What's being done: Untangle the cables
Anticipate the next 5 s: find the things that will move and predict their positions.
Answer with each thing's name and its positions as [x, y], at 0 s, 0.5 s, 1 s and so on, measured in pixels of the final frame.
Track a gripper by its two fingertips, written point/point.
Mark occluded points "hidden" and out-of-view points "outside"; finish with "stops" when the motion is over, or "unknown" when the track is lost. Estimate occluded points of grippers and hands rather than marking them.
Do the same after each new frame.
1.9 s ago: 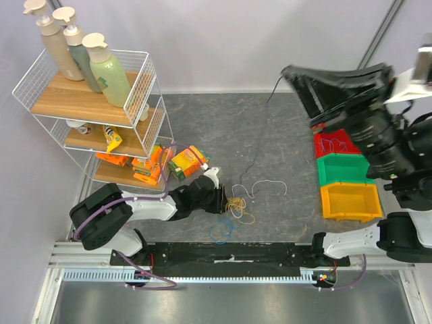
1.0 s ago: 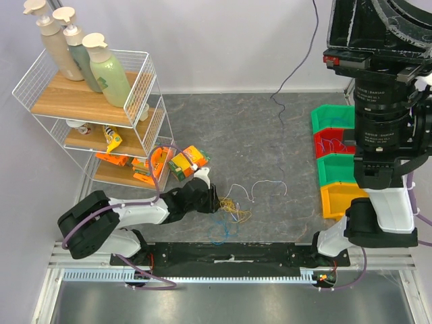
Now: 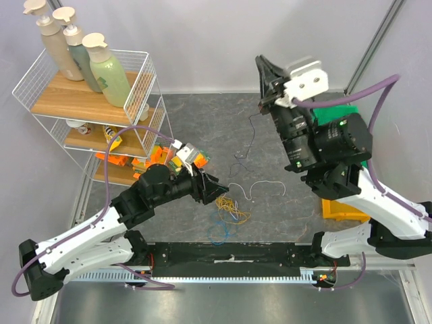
thin black cable: [247, 143] [293, 138] [330, 120] [343, 142] [353, 145] [361, 145] [363, 146] [359, 138] [358, 143] [355, 153] [351, 161]
robot's left gripper: [219, 179]/[228, 187] [219, 182]/[228, 190] [221, 185]/[229, 193] [223, 185]/[232, 193] [224, 185]/[233, 194] [227, 158]/[238, 168] [214, 133]/[227, 142] [206, 128]/[220, 135] [201, 132]/[214, 136] [205, 135]/[217, 140] [209, 136]/[220, 142]
robot's right gripper: [258, 54]/[258, 54] outside outside outside outside outside outside outside outside outside outside

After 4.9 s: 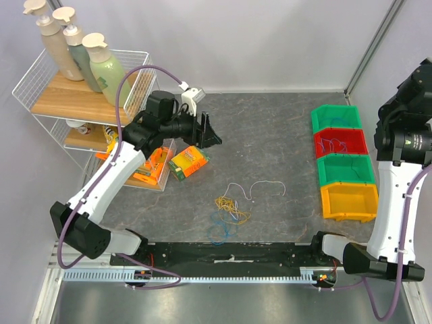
thin black cable: [351, 161] [349, 165] [345, 169] [344, 169] [343, 169] [343, 170] [340, 171] [329, 175] [327, 176] [327, 176] [331, 175]
robot's left gripper: [209, 136]/[220, 141] [204, 135]/[216, 142] [200, 132]/[211, 141] [198, 128]/[209, 138] [197, 130]/[209, 141] [201, 135]/[212, 147] [202, 141]/[213, 153] [201, 140]/[212, 153] [203, 143]/[214, 156] stops
robot's right gripper: outside outside [383, 116]/[383, 116] [357, 130]/[357, 130] [339, 143]/[339, 143] [340, 156]/[340, 156] [339, 169]/[339, 169] [339, 170]/[344, 173] [329, 156]/[345, 163] [325, 173]/[334, 173] [328, 175]/[328, 175]

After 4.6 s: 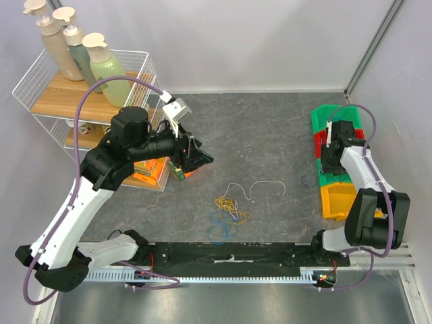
thin black cable: [327, 176] [332, 175] [337, 174] [342, 173] [344, 172] [344, 170] [344, 170] [344, 171] [342, 172] [337, 172] [331, 174]
robot's right gripper: [325, 174]/[332, 174] [329, 175]/[329, 175] [343, 174]/[343, 174] [350, 173]/[350, 173] [348, 164]/[357, 167] [356, 143]/[366, 147] [357, 149]/[364, 151] [361, 152]/[361, 152] [353, 167]/[353, 167] [330, 157]/[342, 160] [314, 173]/[324, 172]

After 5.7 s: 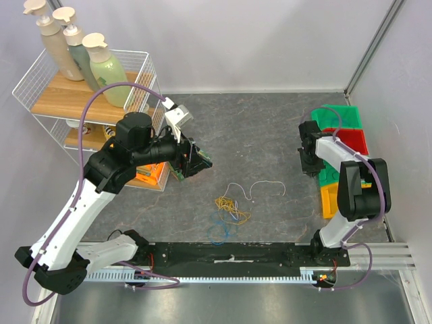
thin black cable: [329, 174] [345, 174] [345, 174] [345, 174] [345, 175] [343, 176] [339, 176] [334, 176] [328, 176] stops
pale blue cable: hidden [333, 145] [333, 145] [333, 145] [332, 145] [331, 146] hidden hidden hidden [309, 142] [326, 96]
green plastic bin: [336, 118] [336, 118] [336, 118] [336, 118] [336, 119] [334, 120] [328, 120] [317, 120] [304, 121] stops
red plastic bin: [340, 142] [340, 142] [340, 142] [340, 142] [340, 144] [338, 145] [333, 145] [324, 145] [315, 146] stops
green plastic bin: [346, 169] [346, 169] [346, 169] [346, 169] [346, 171] [344, 172] [339, 172] [333, 172] [327, 173] stops
yellow plastic bin: [350, 201] [350, 201] [350, 201] [350, 201] [351, 203] [350, 204] [347, 204] [344, 204] stops
robot's left gripper: [200, 150]/[211, 163] [200, 150]/[211, 163] [200, 150]/[211, 164] [200, 151]/[211, 165] [200, 151]/[211, 164] [199, 147]/[212, 158] [201, 141]/[214, 150] [198, 138]/[211, 146] [196, 140]/[209, 149] [199, 145]/[211, 155] [200, 145]/[212, 155]
robot's right gripper: [312, 176]/[312, 176] [337, 171]/[337, 171] [334, 167]/[339, 171] [340, 142]/[356, 150] [330, 144]/[346, 150] [332, 151]/[340, 154] [329, 152]/[329, 152] [303, 151]/[303, 151] [302, 154]/[302, 154] [317, 106]/[317, 106] [332, 54]/[332, 54]

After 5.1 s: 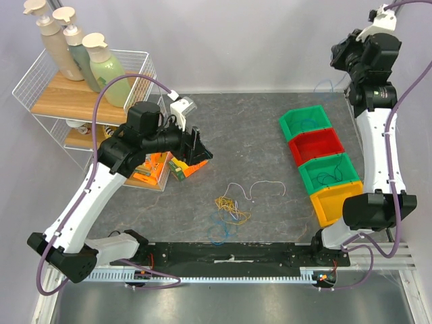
pale blue cable: [329, 88] [314, 111] [305, 124] [305, 125] [305, 125] hidden hidden hidden [305, 125] stops
yellow plastic bin: [341, 204] [341, 204] [341, 204] [341, 204] [341, 204] [341, 204] [341, 204] [342, 205] [342, 205] [342, 205] [350, 202]
robot's left gripper: [200, 145]/[212, 155] [201, 145]/[213, 155] [204, 146]/[216, 156] [207, 150]/[218, 162] [211, 155]/[221, 168] [210, 157]/[221, 169] [212, 158]/[223, 169] [215, 161]/[225, 171] [217, 163]/[226, 173] [215, 164]/[224, 174] [211, 164]/[221, 174]
robot's right gripper: [334, 47]/[334, 47] [326, 62]/[326, 62] [310, 97]/[310, 97] [317, 79]/[317, 79] [303, 110]/[303, 110] [294, 119]/[307, 121] [295, 134]/[310, 136] [245, 190]/[258, 185] [277, 157]/[294, 159] [332, 152]/[343, 160] [336, 151]/[344, 156]

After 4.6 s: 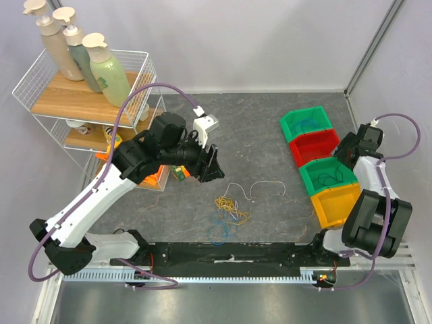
thin black cable: [330, 176] [335, 173] [340, 172] stops
pale blue cable: [305, 125] [302, 126] [287, 136] stops
green plastic bin: [306, 124] [302, 125] [288, 135] stops
green plastic bin: [329, 174] [333, 173] [339, 173] stops
yellow plastic bin: [342, 205] [353, 201] [369, 193] stops
robot's right gripper: [334, 154]/[345, 162] [338, 151]/[342, 153] [340, 149]/[340, 149] [346, 153]/[346, 153] [337, 162]/[340, 164] [336, 146]/[348, 151] [325, 151]/[338, 155] [337, 149]/[337, 149] [346, 156]/[346, 156] [337, 156]/[345, 159] [328, 146]/[339, 150]

